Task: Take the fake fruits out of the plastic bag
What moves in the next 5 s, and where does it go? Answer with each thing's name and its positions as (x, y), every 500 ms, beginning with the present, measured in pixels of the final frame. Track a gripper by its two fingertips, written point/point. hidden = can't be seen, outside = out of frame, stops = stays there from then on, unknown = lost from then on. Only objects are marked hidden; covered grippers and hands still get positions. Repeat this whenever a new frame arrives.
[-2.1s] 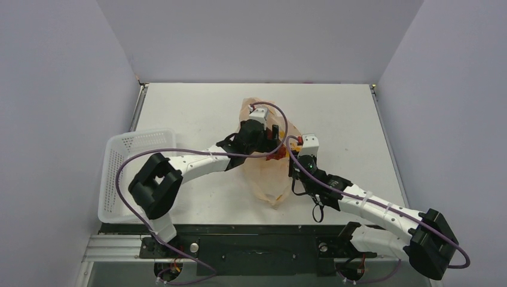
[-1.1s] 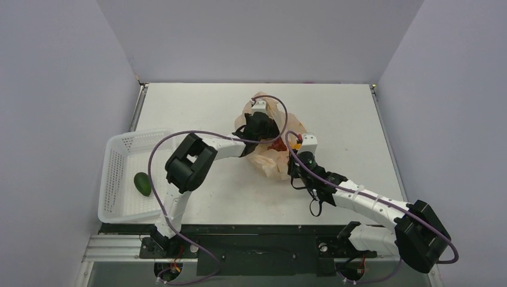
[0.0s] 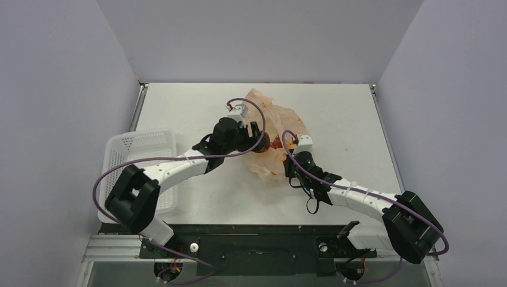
translucent orange plastic bag: (272, 136) (269, 136) (269, 136) (269, 136) (269, 136) (269, 136) (268, 137) (251, 153) (243, 169) (249, 175) (254, 179)
dark red apple: (261, 142) (213, 147) (174, 152) (158, 155) (161, 160) (158, 164) (161, 160) stops
bunch of red grapes: (277, 143) (274, 147) (274, 147) (274, 147) (274, 147) (274, 147) (273, 147) (253, 167) (248, 178) (252, 174) (255, 170)
robot's left gripper: (252, 140)/(266, 141) (203, 148)/(220, 148) (152, 158)/(170, 150) (147, 155)/(163, 147) (149, 158)/(167, 150) (144, 155)/(166, 146) (170, 151)/(192, 144) (206, 173)/(224, 169) (217, 178)/(233, 175) (238, 195)/(252, 196) (233, 207)/(247, 207)
robot's right gripper: (284, 162)/(285, 162) (277, 166)/(279, 166) (276, 166)/(277, 166) (276, 166)/(277, 166) (276, 166)/(277, 166) (276, 166)/(277, 166) (274, 167)/(276, 167) (253, 187)/(254, 187) (262, 202)/(264, 201) (271, 186)/(283, 183) (278, 184)/(280, 183)

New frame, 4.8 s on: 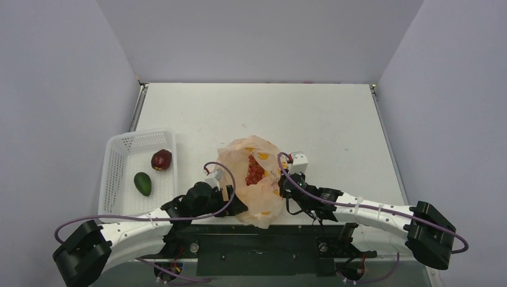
bunch of red grapes: (254, 170) (255, 168) (256, 169) (256, 172) (257, 173) (256, 172) (256, 171) (255, 170) (253, 164) (223, 156) (183, 149)
robot's left gripper: (233, 209)/(247, 208) (239, 178)/(254, 182) (240, 173)/(257, 177) (245, 175)/(259, 176) (245, 170)/(259, 170) (254, 167)/(263, 167) (257, 165)/(260, 165) (256, 164)/(259, 164) (252, 152)/(255, 153) (236, 148)/(238, 149) (179, 135)/(183, 135)
robot's right gripper: (279, 182)/(284, 181) (278, 184)/(280, 184) (280, 184)/(281, 183) (280, 187)/(281, 186) (281, 187)/(283, 187) (282, 187)/(283, 187) (281, 188)/(282, 187) (280, 182)/(281, 182) (278, 179)/(279, 179) (285, 176)/(287, 176) (286, 175)/(288, 174)

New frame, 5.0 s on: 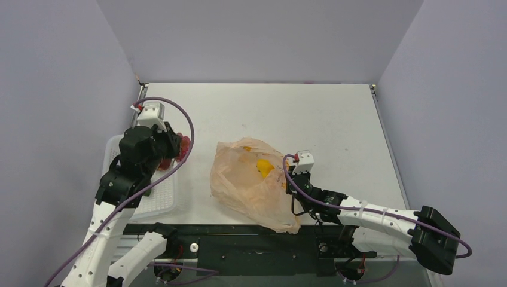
translucent orange plastic bag: (253, 183) (253, 183) (253, 183) (252, 184) (252, 184) (252, 184) (250, 182) (242, 173) (242, 174) (241, 177) (245, 178)
bunch of red grapes: (181, 148) (172, 169) (169, 169) (169, 172) (171, 182) (168, 193) stops
yellow pear: (264, 168) (264, 168) (264, 168) (263, 169) (263, 169) (263, 169) (261, 167) (252, 162) (243, 171) stops
robot's left gripper: (176, 136)/(180, 136) (162, 161)/(165, 160) (159, 158)/(162, 157) (156, 160)/(159, 159) (162, 170)/(165, 169) (151, 173)/(170, 162) (181, 157)/(202, 152) (219, 155)/(229, 158) (237, 160)/(245, 169) (235, 137)/(243, 151) (252, 169)/(265, 175)
robot's right gripper: (286, 175)/(288, 174) (285, 175)/(287, 175) (285, 176)/(286, 176) (284, 176)/(286, 176) (284, 176)/(286, 176) (284, 176)/(286, 176) (279, 170)/(281, 169) (256, 153)/(257, 153) (265, 168)/(266, 168) (266, 175)/(282, 168) (271, 181)/(273, 180)

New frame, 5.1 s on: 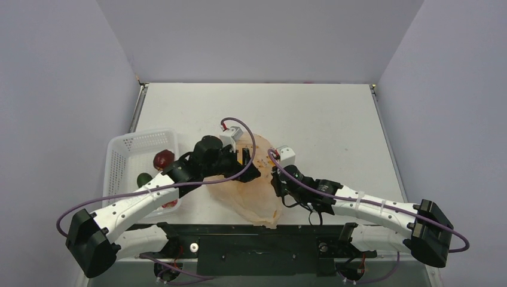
yellow pear: (242, 172) (241, 173) (241, 171) (246, 165) (246, 168) (222, 169) (190, 161) (163, 155) (148, 163) (145, 167) (146, 169)
robot's left gripper: (245, 169)/(260, 173) (231, 166)/(251, 167) (233, 167)/(252, 168) (237, 160)/(253, 162) (233, 166)/(249, 168) (220, 170)/(232, 166) (176, 160)/(191, 154) (148, 160)/(164, 150) (137, 167)/(147, 153) (136, 174)/(145, 159) (133, 171)/(145, 150)

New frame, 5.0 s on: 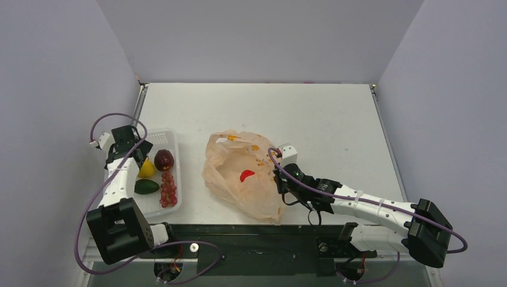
translucent orange plastic bag: (243, 175) (244, 174) (255, 174) (257, 174) (259, 174) (264, 176) (266, 175) (266, 171) (267, 170) (264, 173) (262, 172)
bright red round fruit: (248, 177) (248, 177) (255, 176) (257, 174) (257, 175) (267, 173) (270, 169) (269, 164) (266, 162) (261, 164) (213, 149)
robot's left gripper: (133, 171)/(145, 150) (173, 150)/(190, 142) (230, 178)/(244, 184) (241, 168)/(256, 172) (248, 168)/(263, 173) (256, 174)/(273, 180) (258, 177)/(274, 184) (256, 169)/(272, 175) (258, 167)/(271, 172) (252, 165)/(264, 169) (204, 152)/(217, 152)
robot's right gripper: (275, 178)/(276, 178) (276, 175)/(277, 174) (283, 174)/(285, 174) (286, 174)/(287, 173) (287, 175)/(289, 174) (287, 175)/(289, 174) (288, 175)/(290, 175) (289, 175)/(291, 175) (289, 176)/(291, 176) (292, 174)/(294, 174) (293, 175)/(295, 174)

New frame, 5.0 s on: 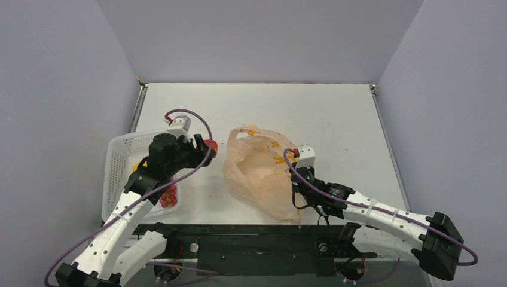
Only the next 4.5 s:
translucent orange plastic bag: (262, 172) (262, 170) (260, 170) (257, 169) (238, 157) (234, 161) (272, 155) (301, 133) stops
bright red round fruit: (210, 147) hidden hidden hidden hidden hidden hidden (147, 192) stops
robot's left gripper: (200, 151)/(214, 151) (148, 173)/(162, 164) (149, 179)/(162, 169) (142, 183)/(163, 165) (166, 160)/(188, 152) (189, 153)/(208, 157) (194, 153)/(213, 157) (177, 142)/(201, 149) (158, 137)/(186, 141) (127, 133)/(159, 134)
robot's right gripper: (293, 175)/(295, 174) (291, 171)/(293, 171) (289, 172)/(291, 171) (289, 171)/(291, 170) (263, 161)/(265, 160) (255, 161)/(257, 160) (302, 137)/(303, 137) (323, 119)/(337, 124) (336, 112)/(363, 118) (382, 118)/(412, 130)

